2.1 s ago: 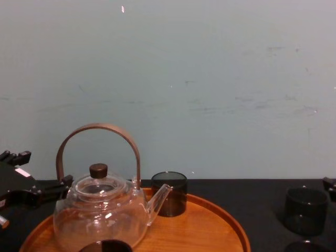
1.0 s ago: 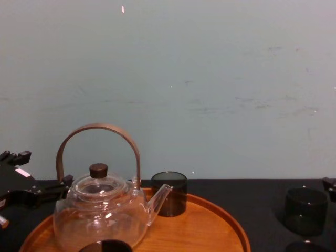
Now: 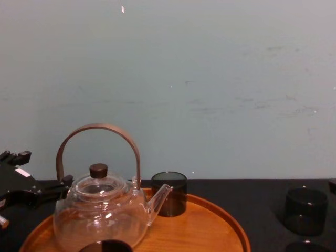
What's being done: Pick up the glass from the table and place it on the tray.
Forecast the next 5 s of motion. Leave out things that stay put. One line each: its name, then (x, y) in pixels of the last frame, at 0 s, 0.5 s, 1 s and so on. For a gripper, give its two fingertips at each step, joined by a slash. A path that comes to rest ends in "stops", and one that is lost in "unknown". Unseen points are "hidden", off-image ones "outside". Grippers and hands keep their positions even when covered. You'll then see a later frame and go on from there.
dark tinted glass: (309, 249) (309, 249) (309, 249) (309, 249) (309, 249) (309, 249) (309, 249) (306, 248) (305, 247) (306, 246) (303, 242)
right gripper: (331, 185)/(335, 164) (332, 214)/(335, 189) outside outside outside outside outside outside outside (307, 251)/(322, 249) (301, 251)/(317, 235)

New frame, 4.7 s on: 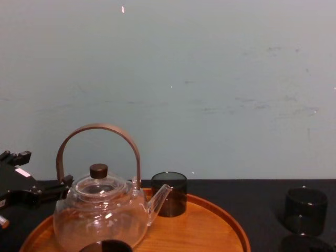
dark tinted glass: (306, 246) (300, 239) (267, 237) (233, 236) (200, 234) (192, 238) (185, 241) (180, 244) stops
right gripper: (307, 251)/(322, 249) (297, 251)/(314, 225) (257, 251)/(279, 223) (217, 251)/(244, 222) (177, 251)/(209, 220) (173, 251)/(202, 228) (168, 251)/(194, 237) (166, 251)/(191, 242) (168, 251)/(192, 242) (170, 251)/(193, 242) (185, 251)/(206, 245)

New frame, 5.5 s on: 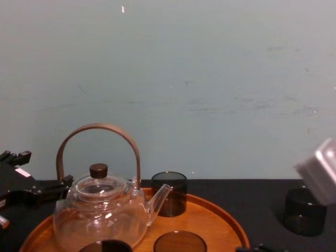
right gripper: (220, 251)/(238, 251) (299, 251)/(302, 224) (309, 219)/(335, 197) (307, 214)/(335, 193) (306, 210)/(335, 190) (300, 210)/(332, 195) (294, 210)/(328, 198) (288, 209)/(322, 197) stops

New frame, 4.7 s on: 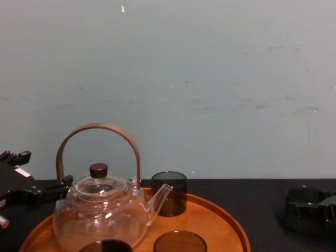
dark tinted glass: (306, 211) (306, 211) (306, 211) (306, 211) (306, 211) (305, 212) (298, 211) (285, 199) (260, 191) (233, 196) (217, 204)
right gripper: (290, 208)/(321, 196) (290, 208)/(321, 196) (290, 208)/(321, 196) (290, 208)/(321, 196) (290, 208)/(321, 196) (289, 209)/(320, 196) (283, 209)/(313, 196) (270, 198)/(300, 183) (245, 191)/(276, 175) (217, 196)/(248, 178) (201, 206)/(232, 187)

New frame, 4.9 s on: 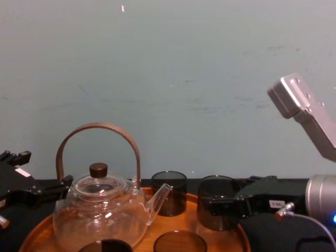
dark tinted glass: (218, 203) (209, 209) (207, 215) (206, 219) stops
right gripper: (203, 205)/(234, 186) (194, 210)/(224, 192) (192, 215)/(222, 197) (191, 220)/(220, 201) (190, 221)/(221, 201) (196, 222)/(228, 203) (217, 228)/(248, 206) (262, 213)/(293, 194) (305, 192)/(335, 175) (315, 189)/(335, 171) (314, 189)/(335, 171)

